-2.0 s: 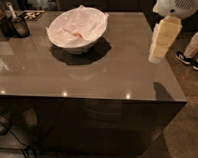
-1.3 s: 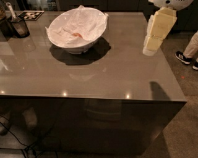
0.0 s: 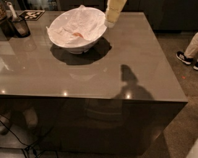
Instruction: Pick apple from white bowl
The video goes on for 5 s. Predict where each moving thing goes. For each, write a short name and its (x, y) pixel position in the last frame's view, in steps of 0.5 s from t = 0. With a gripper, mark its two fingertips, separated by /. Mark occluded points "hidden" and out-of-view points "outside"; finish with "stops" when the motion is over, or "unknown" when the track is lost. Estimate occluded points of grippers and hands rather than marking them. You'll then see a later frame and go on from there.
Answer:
robot gripper with yellow fingers: (109, 26)/(114, 12) (99, 23)/(103, 11) (89, 20)/(93, 10) (82, 18)/(85, 10) (78, 21)/(81, 13) (74, 27)/(76, 18) (70, 33)/(72, 24) (67, 33)/(69, 25) (65, 36)/(68, 28) (64, 40)/(67, 32) (67, 42)/(69, 34)

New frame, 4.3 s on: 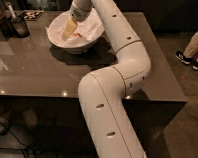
robot gripper with yellow fingers: (64, 39)/(67, 31) (65, 42)/(68, 34) (70, 43)/(72, 35) (69, 44)/(72, 36) (62, 45)/(66, 37) (62, 43)/(65, 35) (60, 37)/(63, 30) (61, 38)/(64, 30) (65, 39)/(68, 31) (67, 40)/(70, 32) (66, 43)/(70, 34)

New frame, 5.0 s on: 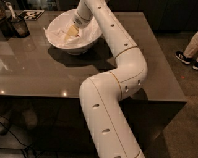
red apple: (75, 40) (75, 40) (75, 40) (75, 40) (75, 40) (75, 40) hidden hidden hidden (75, 37) (74, 36)
robot gripper with yellow fingers: (66, 43)/(70, 34) (66, 43)/(70, 34) (66, 39)/(73, 31) (66, 40)/(73, 31) (65, 41)/(73, 31) (66, 43)/(74, 32) (67, 44)/(74, 33) (68, 44)/(75, 34) (69, 44)/(75, 34) (70, 44)/(75, 35) (70, 41)/(74, 33)

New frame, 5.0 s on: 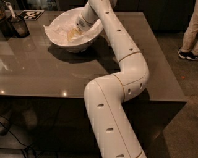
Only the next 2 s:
red apple: (74, 36) (73, 32) (72, 30) (72, 24) (73, 16)
robot gripper with yellow fingers: (70, 41)/(74, 33) (68, 38)/(73, 29) (67, 37)/(73, 27) (68, 30)/(73, 21) (68, 23)/(73, 13)

